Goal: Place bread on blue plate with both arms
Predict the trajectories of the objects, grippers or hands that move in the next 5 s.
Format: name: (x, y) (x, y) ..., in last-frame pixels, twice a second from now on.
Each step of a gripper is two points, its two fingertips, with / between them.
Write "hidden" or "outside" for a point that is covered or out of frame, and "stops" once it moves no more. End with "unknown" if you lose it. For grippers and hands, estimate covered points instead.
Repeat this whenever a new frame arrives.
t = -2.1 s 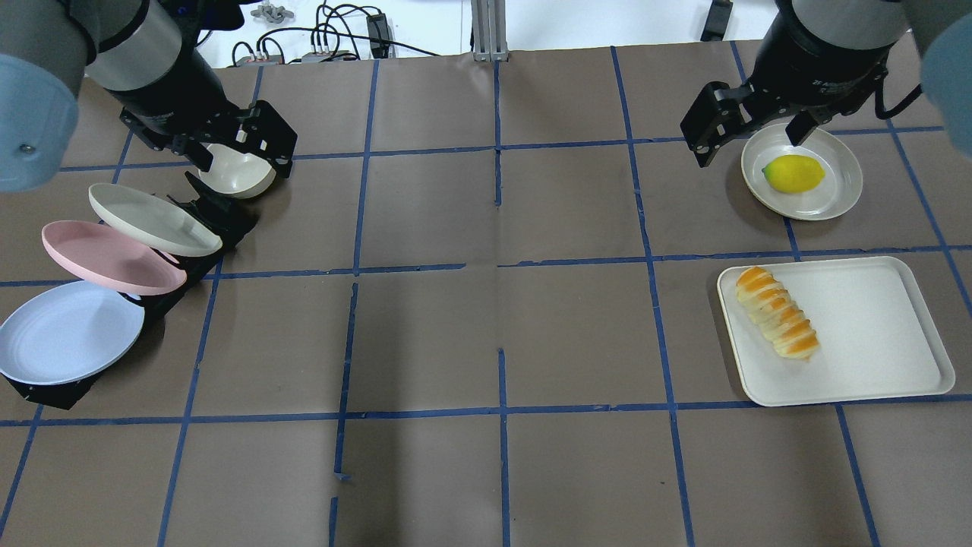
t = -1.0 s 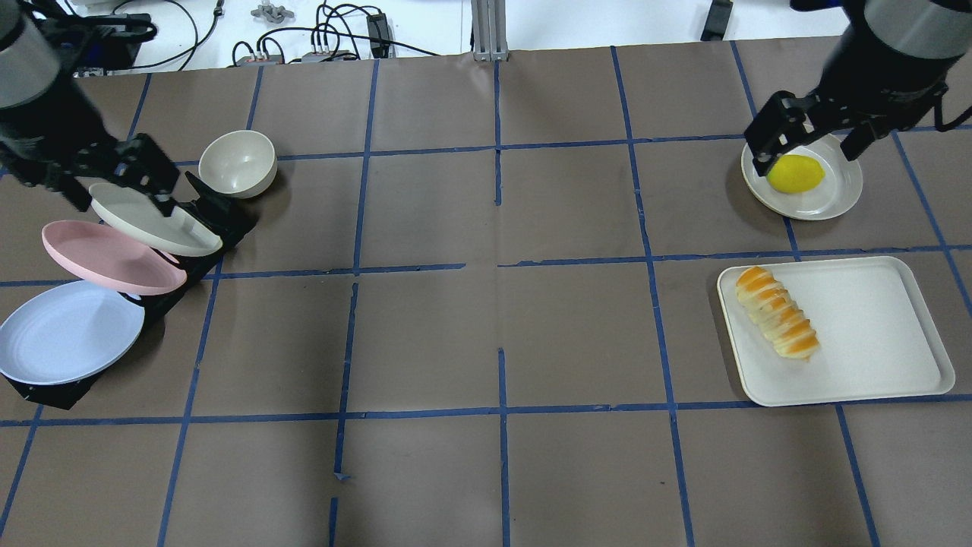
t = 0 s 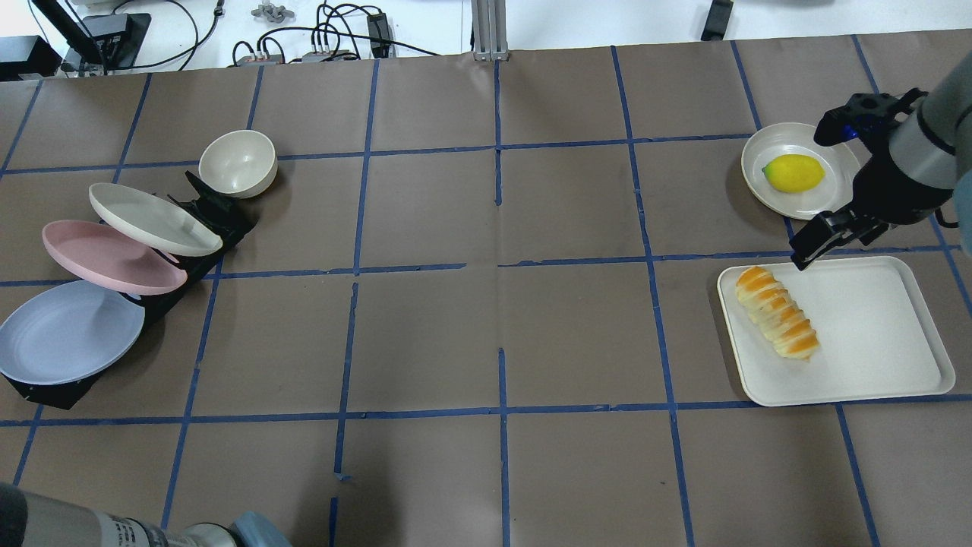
blue plate: (70, 333) (70, 333) (70, 333) (70, 333) (66, 333) (56, 335) (41, 339) (26, 344) (3, 347) (85, 303) (255, 270)
bread roll: (776, 313) (776, 313) (776, 313) (776, 313) (776, 313) (776, 313) (776, 313) (776, 313) (777, 313) (781, 307) (805, 271)
robot's left gripper: outside outside (25, 274)/(44, 294) (38, 292)/(56, 308) (33, 307)/(49, 320) (23, 323)/(32, 330) (14, 322)/(19, 326) outside outside outside (203, 239)/(205, 239)
robot's right gripper: (798, 262)/(858, 240) (775, 284)/(832, 264) (753, 299)/(804, 280) (742, 315)/(791, 296) (742, 324)/(791, 305) (753, 312)/(803, 293) (755, 311)/(804, 292) (750, 319)/(798, 301) (754, 322)/(790, 309) (768, 315)/(777, 312) (791, 278)/(798, 275)

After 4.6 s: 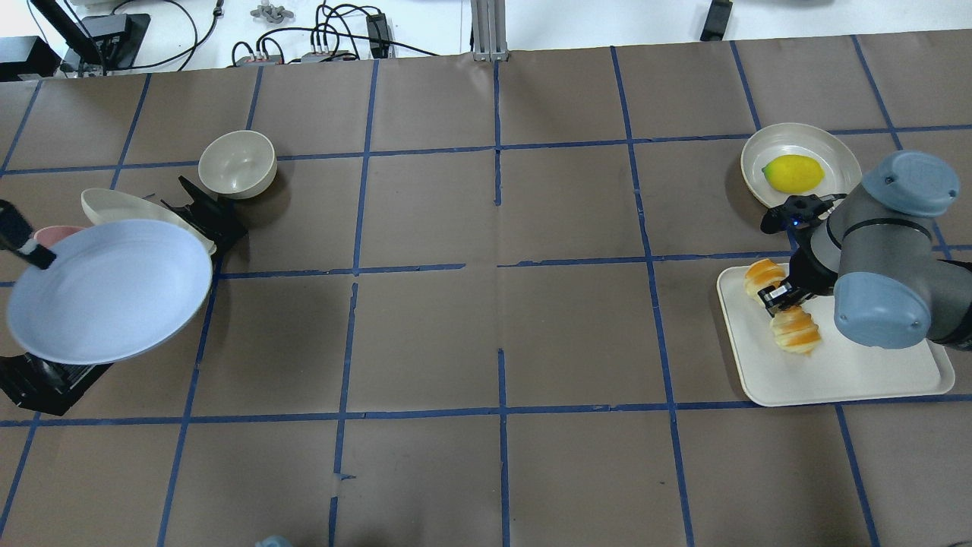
blue plate: (109, 290) (304, 263) (401, 272) (475, 284) (496, 292) stops
bread roll: (782, 305) (813, 259) (831, 218) (830, 181) (738, 181) (638, 222) (560, 261) (518, 282) (493, 295) (488, 300) (485, 305)
robot's left gripper: (50, 263)/(52, 264) (242, 242)/(245, 242) (337, 276)/(339, 276) (414, 283)/(417, 282) (427, 295)/(438, 292) (340, 265)/(385, 267) (242, 212)/(306, 218) (197, 182)/(272, 185) (192, 189)/(269, 190) (192, 185)/(272, 181) (203, 184)/(279, 179)
robot's right gripper: (771, 310)/(780, 307) (801, 265)/(808, 262) (839, 222)/(848, 218) (818, 183)/(828, 181) (730, 185)/(741, 184) (621, 232)/(631, 231) (553, 258)/(561, 257) (513, 278)/(521, 276) (492, 292)/(499, 290) (485, 302)/(492, 300) (476, 305)/(510, 297)

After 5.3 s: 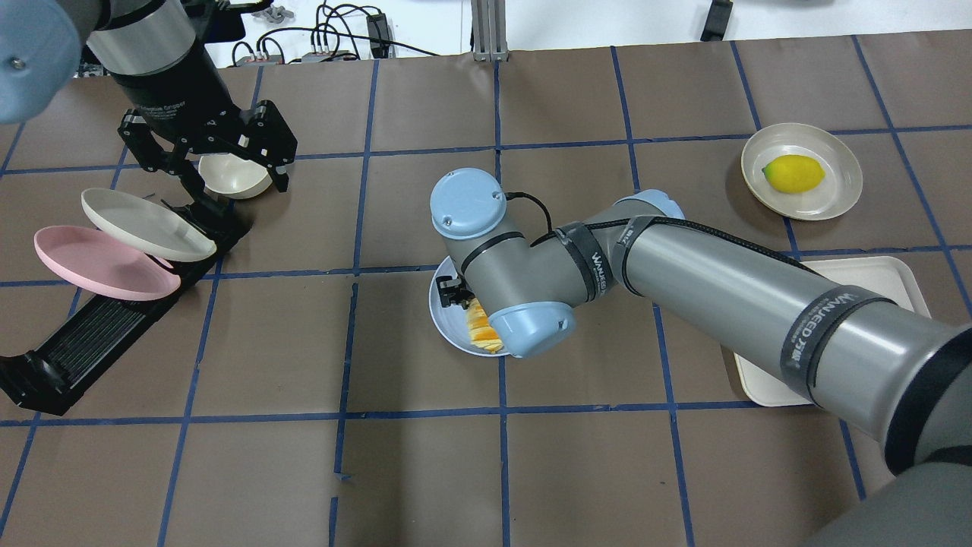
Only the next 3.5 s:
robot's right gripper: (467, 300)/(520, 287) (471, 273)/(528, 259) (519, 225)/(585, 212) (658, 156)/(741, 150) (701, 107)/(791, 106) (685, 131)/(772, 132) (692, 146)/(780, 146) (702, 144)/(791, 143)

